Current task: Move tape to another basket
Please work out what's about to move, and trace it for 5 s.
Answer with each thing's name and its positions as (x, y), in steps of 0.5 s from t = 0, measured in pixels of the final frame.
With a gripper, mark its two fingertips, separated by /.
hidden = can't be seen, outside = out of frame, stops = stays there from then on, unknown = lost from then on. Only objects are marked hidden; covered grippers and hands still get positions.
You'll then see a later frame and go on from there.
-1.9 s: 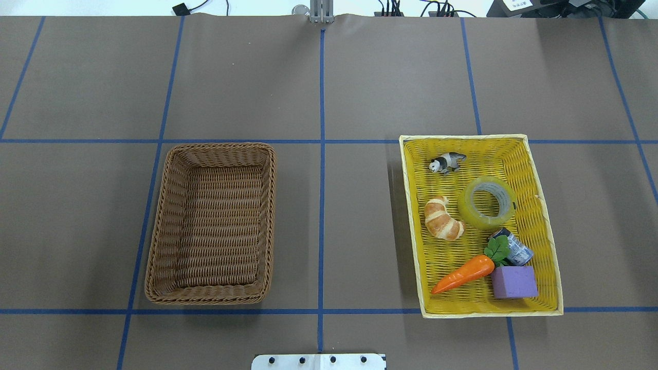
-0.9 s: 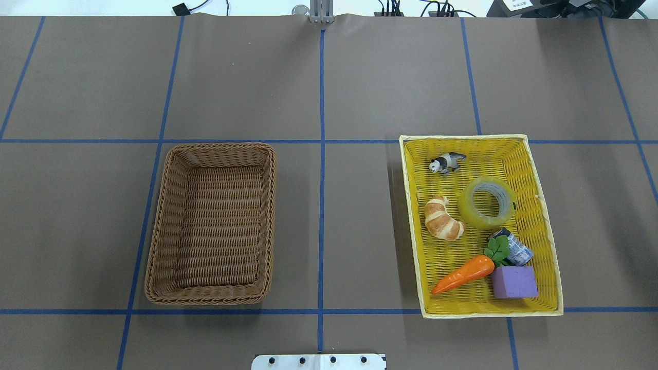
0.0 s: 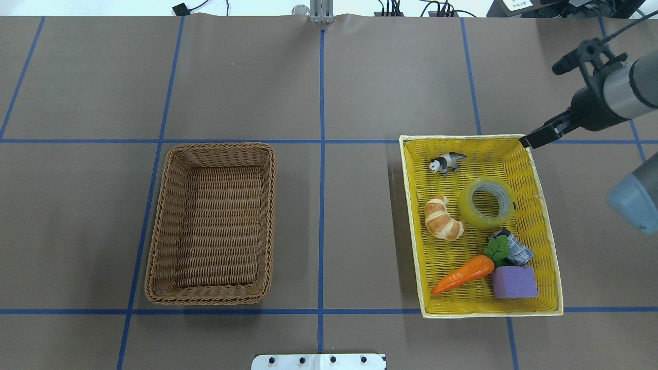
yellow tape roll: (487, 202) (487, 202) (487, 204) (488, 196) (511, 139) (452, 100) (390, 91) (327, 106) (287, 122) (271, 133) (262, 134)
robot's left gripper: outside outside outside outside outside outside (4, 71)/(22, 76) (127, 82)/(143, 83) (205, 98)/(223, 97) (223, 106)/(242, 105) (236, 117)/(255, 116)
robot's right gripper: (522, 144)/(550, 126) (497, 188)/(521, 168) (489, 203)/(507, 187) (494, 191)/(501, 185) (519, 133)/(526, 128) (467, 84)/(475, 82) (386, 89)/(395, 88) (329, 103)/(339, 102) (303, 123)/(313, 122) (288, 131)/(299, 130) (280, 131)/(291, 130)

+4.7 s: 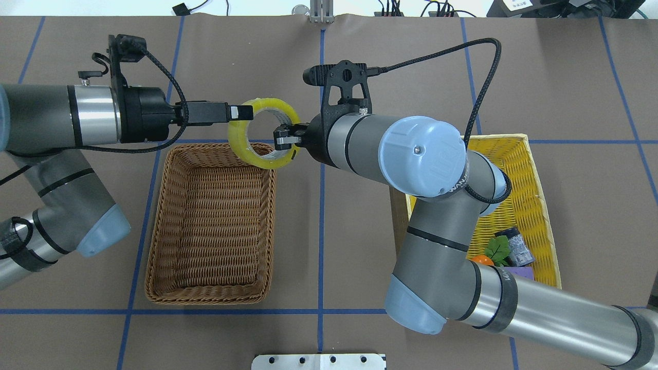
yellow tape roll: (264, 134) (260, 132) (258, 132) (253, 137) (253, 158) (247, 180) (237, 188) (232, 199) (234, 211) (230, 212) (227, 213)
robot's left gripper: (231, 113)/(251, 112) (243, 117)/(257, 117) (242, 114)/(254, 113) (237, 123)/(248, 119) (236, 149)/(245, 137) (232, 172)/(241, 160) (219, 179)/(229, 169) (220, 194)/(231, 186) (218, 203)/(231, 197) (195, 188)/(215, 183) (105, 128)/(127, 124)
robot's right gripper: (283, 131)/(293, 129) (279, 132)/(290, 131) (281, 140)/(318, 134) (352, 116)/(395, 111) (474, 68)/(517, 58) (615, 57)/(657, 46) outside outside outside outside outside

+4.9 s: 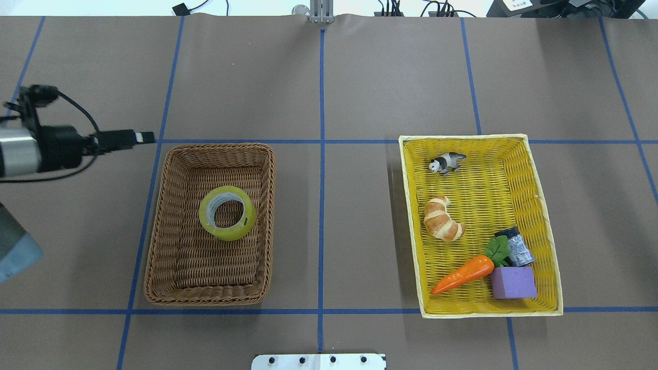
robot's left gripper: (134, 144)/(155, 138) outside/(17, 91) outside outside outside outside outside outside outside stops

